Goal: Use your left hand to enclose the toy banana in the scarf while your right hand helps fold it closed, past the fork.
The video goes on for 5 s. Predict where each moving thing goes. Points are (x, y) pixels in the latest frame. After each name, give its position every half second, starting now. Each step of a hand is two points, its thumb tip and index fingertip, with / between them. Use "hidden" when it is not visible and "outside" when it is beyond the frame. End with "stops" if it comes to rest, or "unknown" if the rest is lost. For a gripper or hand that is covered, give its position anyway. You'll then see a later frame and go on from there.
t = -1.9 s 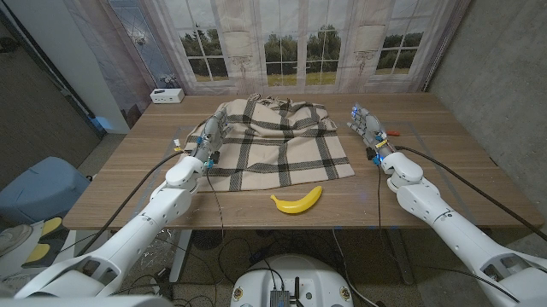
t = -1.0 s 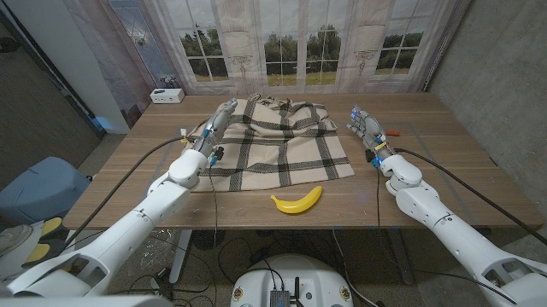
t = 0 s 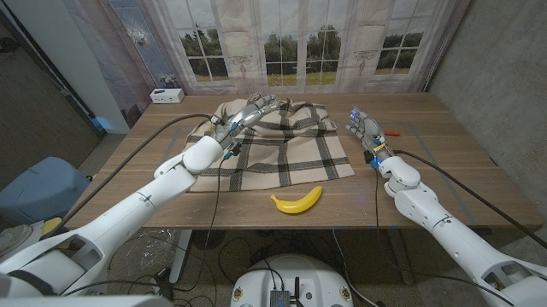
left robot hand: (277, 107)/(274, 96) (293, 117)/(292, 103) (306, 130)/(309, 115) (315, 143)/(320, 126) (316, 159)/(320, 142) (318, 172)/(322, 157) (315, 182)/(323, 166) (311, 189)/(318, 173) (309, 194)/(313, 178) (309, 200)/(311, 182) (305, 204)/(309, 185)
right robot hand: (347, 127)/(352, 112) (347, 128)/(353, 112) (348, 127)/(354, 112) (349, 127)/(355, 112) (350, 129)/(356, 113) (352, 131)/(357, 117) (354, 134)/(359, 120) (355, 137)/(359, 122) (354, 139)/(359, 124) stops

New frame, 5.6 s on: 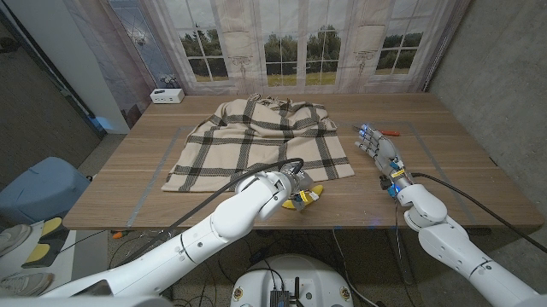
yellow toy banana: (299, 200) (303, 196) (307, 191) (309, 184) (301, 168) (293, 152) (280, 145) (267, 138) (262, 132) (257, 125) (262, 122)
left robot hand: (301, 209)/(308, 188) (302, 205)/(309, 185) (304, 202)/(310, 183) (304, 196)/(309, 177) (297, 180)/(301, 161) (291, 164)/(292, 144) (279, 156)/(279, 138) (267, 149)/(267, 132) (260, 141)/(262, 125) (254, 133)/(257, 119) (257, 131)/(262, 115)
right robot hand: (356, 143)/(361, 129) (355, 143)/(360, 129) (355, 143)/(359, 129) (354, 143)/(359, 128) (353, 140)/(358, 126) (352, 138)/(356, 124) (350, 132)/(354, 117) (348, 125)/(351, 111) (347, 123)/(350, 108) stops

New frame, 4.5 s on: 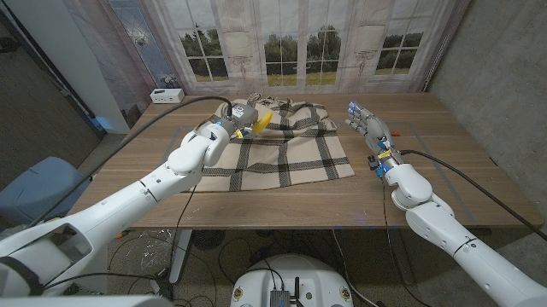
left robot hand: (254, 133)/(257, 119) (257, 131)/(262, 115) (261, 132)/(266, 113) (262, 135)/(267, 114) (262, 140)/(263, 120) (257, 146)/(256, 127) (249, 152)/(251, 135) (248, 153)/(248, 136) (246, 153)/(246, 136) stops
right robot hand: (345, 121)/(350, 106) (348, 122)/(352, 106) (350, 124)/(352, 107) (350, 129)/(349, 113) (350, 136)/(340, 123) (350, 144)/(335, 134) (332, 145)/(337, 139) (329, 152)/(334, 143) (331, 157)/(334, 147) (333, 162)/(334, 150) (332, 167)/(332, 155)

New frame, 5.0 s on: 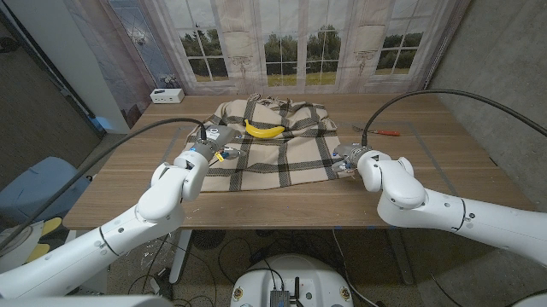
left robot hand: (244, 153)/(242, 136) (241, 153)/(239, 136) (239, 153)/(238, 136) (238, 154)/(235, 137) (234, 155)/(232, 138) (235, 155)/(232, 138) (238, 153)/(233, 137) (236, 154)/(232, 138) (234, 155)/(230, 139) (233, 157)/(229, 142) (231, 163)/(229, 150)
right robot hand: (332, 167)/(332, 155) (328, 171)/(329, 159) (327, 173)/(326, 164) (329, 173)/(326, 164) (332, 175)/(329, 166) (332, 169)/(326, 158) (338, 170)/(331, 156) (335, 168)/(330, 156) (333, 166)/(329, 156) (331, 162)/(328, 153) (330, 154)/(329, 144)

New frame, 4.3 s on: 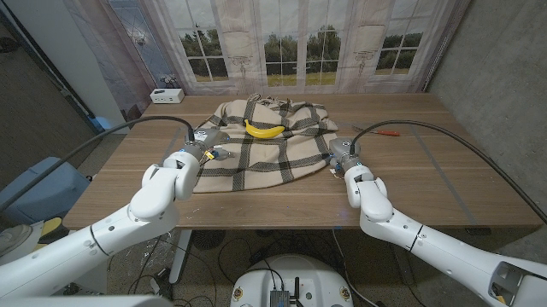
yellow toy banana: (265, 132) (265, 132) (265, 132) (265, 131) (265, 131) (264, 132) (264, 133) (266, 134) (269, 136) (272, 143) (281, 152)
beige plaid scarf: (262, 145) (260, 144) (258, 143) (256, 142) (253, 140) (252, 138) (254, 136) (263, 137) (273, 140) (283, 144) (292, 148)
left robot hand: (233, 155)/(229, 139) (232, 161)/(229, 147) (231, 167)/(229, 154) (229, 172)/(229, 162) (230, 172)/(225, 164) (228, 170)/(222, 162) (230, 166)/(224, 158) (235, 160)/(232, 151) (238, 158)/(241, 146) (245, 163)/(250, 147) (255, 162)/(259, 148)
right robot hand: (332, 165)/(328, 156) (330, 157)/(328, 147) (329, 150)/(329, 138) (328, 142)/(329, 130) (327, 140)/(328, 127) (329, 141)/(331, 127) (335, 143)/(336, 130) (347, 148)/(349, 134) (362, 155)/(366, 138) (376, 162)/(381, 142) (394, 166)/(401, 142)

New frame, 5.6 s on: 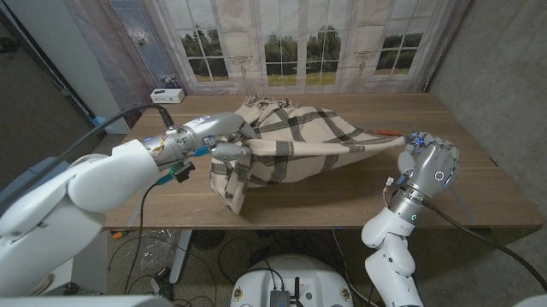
beige plaid scarf: (291, 148) (284, 146) (276, 144) (270, 142) (266, 138) (261, 134) (257, 133) (258, 138) (259, 143) stops
left robot hand: (249, 152)/(254, 138) (229, 136)/(233, 123) (215, 124)/(218, 111) (211, 113)/(213, 101) (209, 104)/(210, 93) (205, 99)/(207, 88) (203, 99)/(205, 88) (203, 103)/(203, 91) (203, 107)/(202, 94) (216, 120)/(211, 104) (228, 132)/(220, 114)
right robot hand: (403, 162)/(409, 137) (389, 145)/(394, 122) (375, 126)/(376, 105) (363, 110)/(363, 90) (351, 96)/(351, 78) (340, 86)/(339, 71) (332, 83)/(332, 68) (333, 83)/(334, 66) (334, 83)/(337, 65) (333, 91)/(336, 75) (331, 99)/(335, 85)

